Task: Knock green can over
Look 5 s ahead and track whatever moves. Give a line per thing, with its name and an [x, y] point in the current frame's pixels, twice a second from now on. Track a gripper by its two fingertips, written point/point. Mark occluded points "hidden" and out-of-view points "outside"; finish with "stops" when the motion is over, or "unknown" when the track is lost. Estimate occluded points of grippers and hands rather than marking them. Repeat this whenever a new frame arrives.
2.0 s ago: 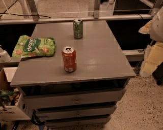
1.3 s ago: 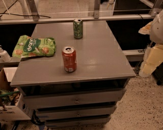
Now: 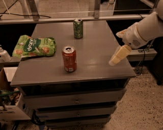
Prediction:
robot gripper: [111, 64]/[117, 34] [107, 62]/[114, 34] [103, 59]/[111, 34] [97, 53]/[109, 29] [92, 44]/[106, 23] [86, 41]/[100, 23] [80, 37]/[94, 23] [76, 37]/[90, 23] [73, 35]/[86, 23] [72, 33]/[82, 23] [73, 30]/[78, 24]

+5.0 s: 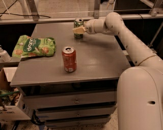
green can: [79, 28] [79, 28] [78, 28] [77, 22] [76, 16] [79, 15] [83, 17] [87, 18] [88, 19] [89, 19] [91, 22]
robot gripper: [73, 30]/[78, 24] [73, 30]/[78, 24] [73, 30]/[78, 24] [72, 25]/[77, 18] [71, 19]/[76, 12] [73, 19]/[78, 12] [78, 22]/[82, 15] [83, 24]/[86, 17] [84, 25]/[87, 18] [84, 25]/[88, 18] [87, 28]/[91, 20]

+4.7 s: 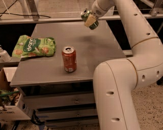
green can: [90, 19] [92, 23] [96, 28] [99, 33] [100, 36] [100, 39] stops
robot gripper: [85, 25]/[89, 18] [89, 29]/[92, 22] [92, 34]/[96, 27] [96, 38]/[99, 31] [97, 42]/[100, 34] [97, 44]/[100, 37] [95, 46]/[101, 35] [94, 48]/[101, 32] [93, 46]/[101, 29] [94, 42]/[102, 24] [101, 35]/[106, 16]

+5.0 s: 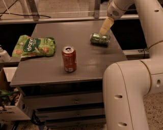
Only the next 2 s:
robot gripper: [101, 35]/[106, 16] [103, 33]/[107, 12] [104, 33]/[109, 12] [106, 35]/[112, 15] [111, 37]/[116, 18]

